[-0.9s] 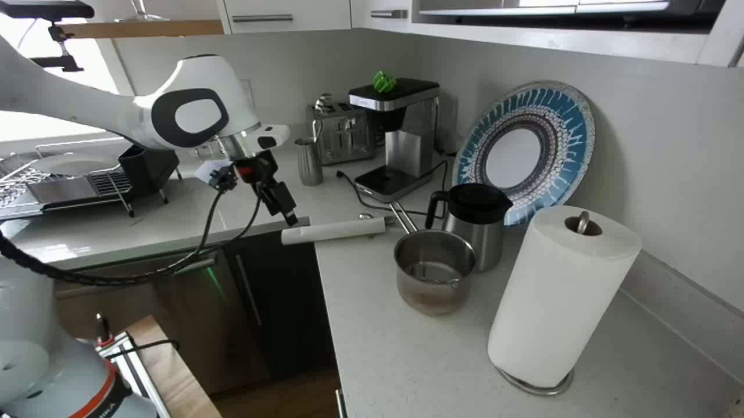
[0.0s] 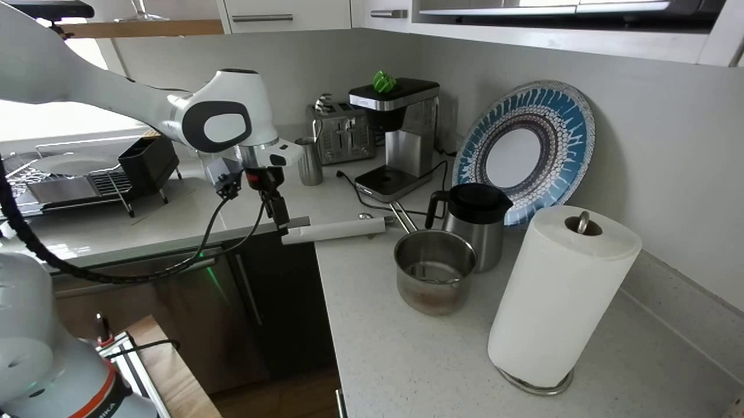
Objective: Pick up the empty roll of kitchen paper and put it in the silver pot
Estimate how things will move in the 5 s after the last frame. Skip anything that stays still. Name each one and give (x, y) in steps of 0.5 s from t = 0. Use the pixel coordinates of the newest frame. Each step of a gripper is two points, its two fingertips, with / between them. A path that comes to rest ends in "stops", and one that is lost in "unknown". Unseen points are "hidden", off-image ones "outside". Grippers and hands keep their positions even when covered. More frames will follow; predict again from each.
thin white kitchen paper roll: (334, 231) (334, 231) (334, 231) (334, 231) (334, 208) (338, 170) (350, 149) (398, 124) (434, 136) (454, 203) (466, 243)
gripper: (284, 235)/(274, 218) (315, 226)/(311, 205) (337, 240)/(339, 217) (346, 242)/(347, 231) (340, 220)/(340, 218) (351, 164)/(351, 163) (361, 152)/(361, 151) (408, 127)/(408, 126) (441, 144)/(441, 143) (464, 219)/(465, 218) (456, 249)/(465, 229)

